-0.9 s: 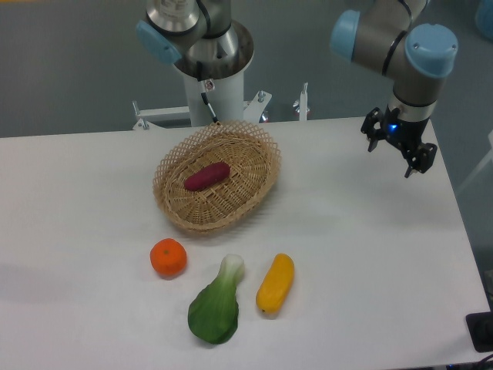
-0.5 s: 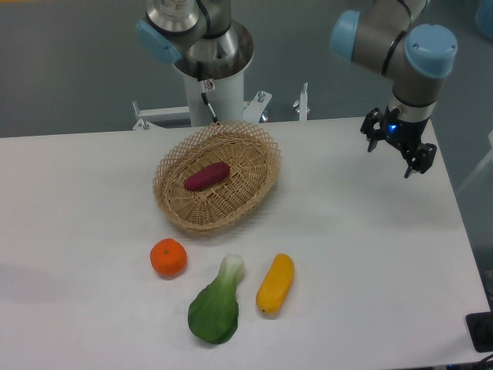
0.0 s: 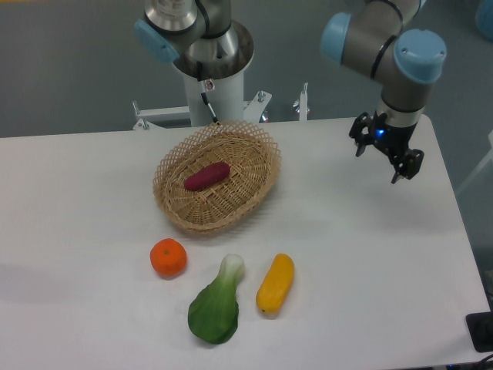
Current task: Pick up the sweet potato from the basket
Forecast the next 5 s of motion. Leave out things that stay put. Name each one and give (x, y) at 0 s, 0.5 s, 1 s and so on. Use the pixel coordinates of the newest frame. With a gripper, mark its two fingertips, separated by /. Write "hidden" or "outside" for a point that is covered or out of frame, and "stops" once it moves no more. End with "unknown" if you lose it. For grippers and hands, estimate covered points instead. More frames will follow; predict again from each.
purple sweet potato: (207, 177) (207, 177) (207, 177) (207, 177) (207, 177) (207, 178) (212, 181) (241, 179) (300, 171) (357, 161) (384, 157)
gripper: (394, 179)/(361, 154) (361, 182)/(330, 156) (292, 175)/(264, 149) (254, 177)/(225, 153) (232, 185)/(207, 159) (226, 185)/(201, 160) (220, 181)/(215, 177) (244, 176)/(237, 172) (309, 169)/(300, 166) (368, 158)/(359, 154) (398, 156)/(390, 151)

